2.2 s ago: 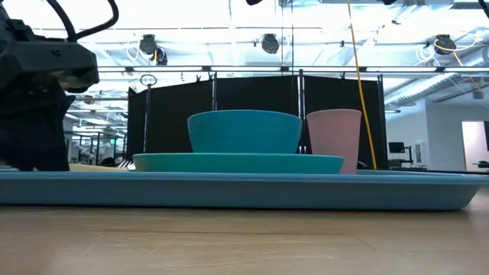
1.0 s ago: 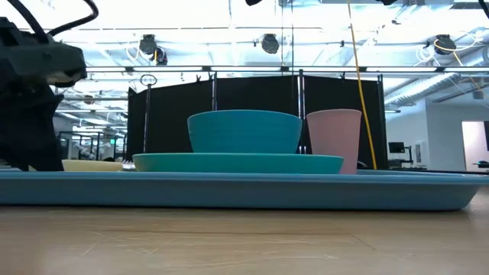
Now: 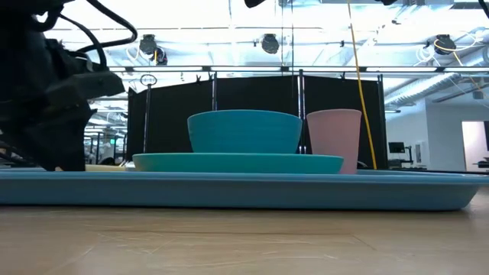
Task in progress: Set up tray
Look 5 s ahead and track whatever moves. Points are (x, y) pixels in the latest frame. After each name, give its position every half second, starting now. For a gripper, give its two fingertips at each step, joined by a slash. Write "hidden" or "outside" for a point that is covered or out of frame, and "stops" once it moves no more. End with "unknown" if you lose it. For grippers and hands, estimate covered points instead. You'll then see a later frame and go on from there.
left gripper: (58, 176)/(79, 180) (65, 176)/(86, 180) (74, 176)/(92, 180) (85, 176)/(98, 179) (94, 176)/(105, 178) (108, 167)/(119, 162) (85, 112)/(93, 105) (44, 75)/(51, 68) (54, 73)/(61, 67) (71, 72)/(77, 66) (80, 68)/(86, 61)
right gripper: (248, 5)/(253, 6) (248, 6)/(253, 7) (248, 7)/(253, 8) (248, 9)/(253, 9) (248, 10)/(253, 11) (248, 10)/(253, 11) outside (238, 8)/(244, 7) outside outside (340, 5)/(342, 3)

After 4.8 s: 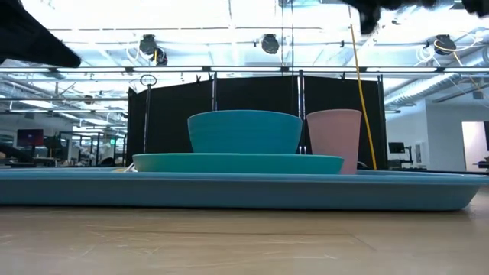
left gripper: (74, 66)/(80, 60) (87, 70)/(93, 63) (92, 70)/(99, 63) (109, 71)/(116, 62) (121, 81)/(129, 73) (113, 112)/(127, 104) (92, 148)/(119, 134) (88, 167)/(120, 156) (90, 177)/(124, 170) (89, 179)/(126, 175) (91, 179)/(124, 176)
right gripper: (318, 0)/(321, 0) (362, 13)/(364, 8) (366, 24)/(368, 19) stops

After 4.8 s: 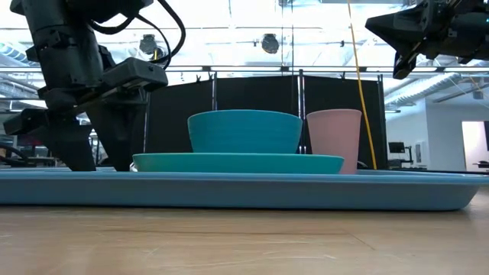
knife with cream handle: hidden hidden hidden hidden hidden (114, 162) (116, 145) (107, 137) (85, 163) hidden (92, 152)
left gripper: (90, 179)/(126, 176) (92, 180)/(120, 177) (93, 180)/(114, 179) (95, 181)/(109, 180) (81, 174)/(105, 175) (72, 167)/(102, 166) (74, 153)/(103, 150) (63, 150)/(92, 145) (33, 172)/(56, 172) (25, 182)/(44, 184) (40, 164)/(64, 168)

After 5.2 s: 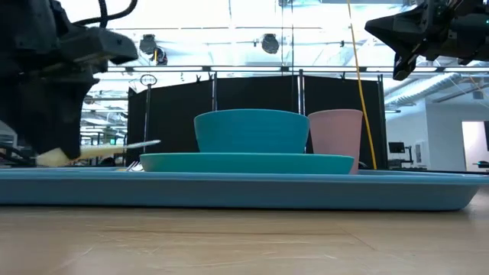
knife with cream handle: (92, 152) (118, 148) (131, 160) hidden hidden hidden hidden hidden hidden hidden hidden
teal plate: (247, 164) (247, 164) (261, 164) (267, 164) stops
blue bowl: (251, 134) (251, 134) (263, 134) (268, 134) stops
yellow cloth napkin: (119, 172) (119, 172) hidden hidden hidden hidden hidden hidden hidden hidden (98, 172)
left gripper: (47, 155)/(75, 159) (69, 155)/(97, 158) (67, 173)/(97, 176) (69, 180)/(101, 182) (75, 180)/(107, 178) (81, 179)/(113, 172) (85, 180)/(122, 174) (86, 179)/(125, 176) (84, 176)/(123, 174) (84, 180)/(121, 178) (76, 180)/(109, 181)

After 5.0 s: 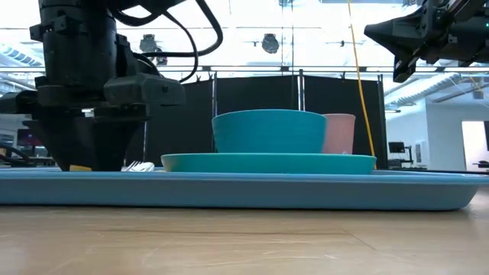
knife with cream handle: hidden hidden hidden hidden (116, 168) (115, 162) (115, 157) (114, 156) (112, 154) (109, 152) (111, 158)
yellow cloth napkin: (98, 172) (96, 171) (101, 171) (100, 170) (104, 167) (106, 163) stops
left gripper: (76, 180)/(109, 181) (75, 180)/(104, 181) (80, 180)/(111, 182) (72, 179)/(108, 182) (68, 167)/(106, 176) (65, 157)/(105, 167) (63, 150)/(105, 160) (62, 150)/(105, 159) (60, 147)/(102, 156) (58, 145)/(100, 154) (60, 154)/(103, 161)

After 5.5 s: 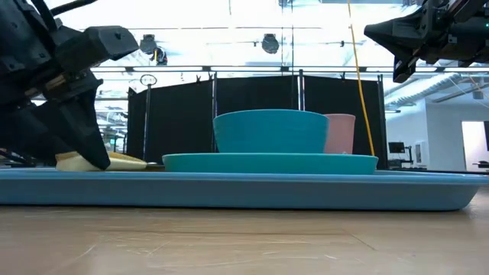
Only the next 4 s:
knife with cream handle: (113, 164) (121, 157) (130, 144) (135, 146) hidden hidden hidden hidden hidden
teal plate: (270, 164) (267, 164) (263, 164) stops
yellow cloth napkin: (104, 165) (112, 164) (122, 162) (129, 163) (122, 169) (113, 173) stops
metal spoon: (147, 168) hidden hidden hidden (138, 168) stops
left gripper: (63, 163)/(106, 169) (77, 162)/(117, 157) (96, 153)/(131, 139) (108, 153)/(132, 135) (118, 153)/(131, 137) (109, 144)/(121, 131) (94, 136)/(106, 125) (92, 142)/(103, 137) (90, 147)/(100, 147)

